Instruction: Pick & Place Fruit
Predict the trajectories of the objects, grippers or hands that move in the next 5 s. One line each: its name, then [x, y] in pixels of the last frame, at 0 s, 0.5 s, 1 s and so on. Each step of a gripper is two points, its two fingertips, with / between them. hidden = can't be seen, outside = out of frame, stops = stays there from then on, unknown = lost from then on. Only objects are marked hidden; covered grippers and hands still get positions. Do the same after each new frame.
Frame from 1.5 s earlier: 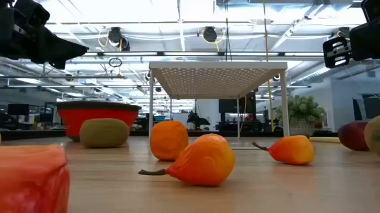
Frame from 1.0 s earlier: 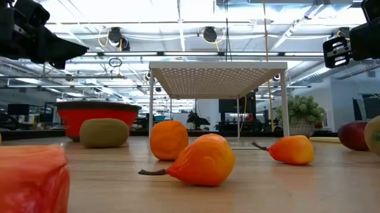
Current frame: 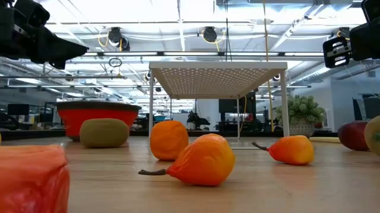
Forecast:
robot's left gripper: [87, 49]/[87, 49] [87, 49]/[87, 49] [87, 50]/[87, 49] [87, 49]/[87, 49] [87, 49]/[87, 49] [86, 17]/[85, 15] [93, 31]/[93, 30] [100, 39]/[100, 38] [108, 54]/[109, 53] [94, 76]/[95, 75] [79, 81]/[80, 80]
robot's right gripper: [353, 27]/[353, 27] [353, 27]/[353, 27] [353, 27]/[353, 27] [353, 27]/[353, 27] [353, 27]/[353, 27] [353, 27]/[353, 27] [352, 22]/[352, 22] [351, 12]/[351, 12] [351, 15]/[351, 15] [330, 31]/[330, 31] [328, 37]/[328, 37]

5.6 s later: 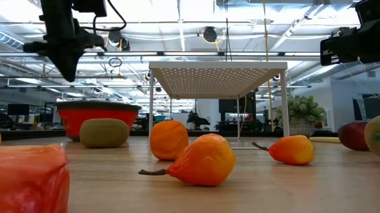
red bowl with gray rim: [99, 121] [99, 121] [99, 121] [99, 121] [99, 121] [99, 121] [103, 121] [107, 108] [124, 72] [145, 30] [154, 16]
robot's left gripper: [73, 82]/[74, 82] [63, 82]/[74, 82] [45, 99]/[68, 100] [46, 107]/[70, 107] [44, 122]/[70, 120] [60, 120]/[69, 119] [68, 118]/[68, 118] [81, 99]/[81, 99] [90, 71]/[90, 71] [122, 39]/[122, 39] [136, 7]/[136, 7]

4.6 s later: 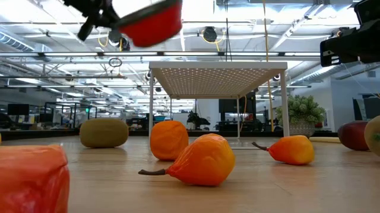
red bowl with gray rim: [150, 22] [155, 14] [160, 6] [171, 5] [188, 7] [205, 19] [210, 36] [205, 38] [200, 40] [199, 45] [209, 48]
robot's left gripper: [129, 29]/[129, 29] [136, 6]/[136, 5] [141, 13]/[141, 13] [151, 23]/[151, 22] [167, 17]/[167, 16] [185, 31]/[185, 31] [184, 51]/[184, 51] [179, 51]/[179, 51] [178, 54]/[178, 54] [175, 57]/[175, 57] [185, 63]/[185, 63]

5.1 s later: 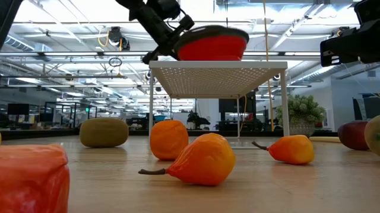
red bowl with gray rim: [211, 49] [205, 56] [205, 56] [208, 54] [207, 56] [206, 58] stops
robot's left gripper: [187, 63]/[187, 63] [181, 68]/[181, 68] [181, 68]/[181, 68] [183, 67]/[184, 66] [182, 68]/[184, 67] [177, 73]/[186, 65] [173, 75]/[186, 65] [169, 63]/[182, 51] [147, 43]/[160, 32] [121, 36]/[131, 28] [108, 20]/[113, 9]

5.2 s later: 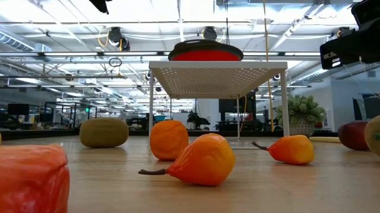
robot's left gripper: [108, 15]/[112, 3] [99, 14]/outside [90, 31]/[88, 22] [73, 55]/[67, 50] [73, 86]/[67, 88] [95, 92]/[90, 87] [94, 108]/[90, 107] [109, 105]/[105, 105] [111, 116]/[109, 121] [109, 128]/[106, 137] [111, 131]/[109, 138]

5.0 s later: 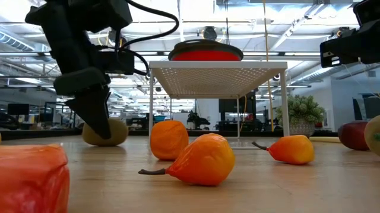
brown kiwi: [105, 132] [103, 131] [92, 116] [97, 77] [124, 12] hidden hidden hidden hidden [201, 1] [205, 21]
robot's left gripper: [111, 131]/[109, 138] [106, 136]/[104, 140] [91, 120]/[91, 123] [97, 84]/[100, 82] [128, 24]/[127, 11] outside outside outside outside outside [204, 23]/[212, 20]

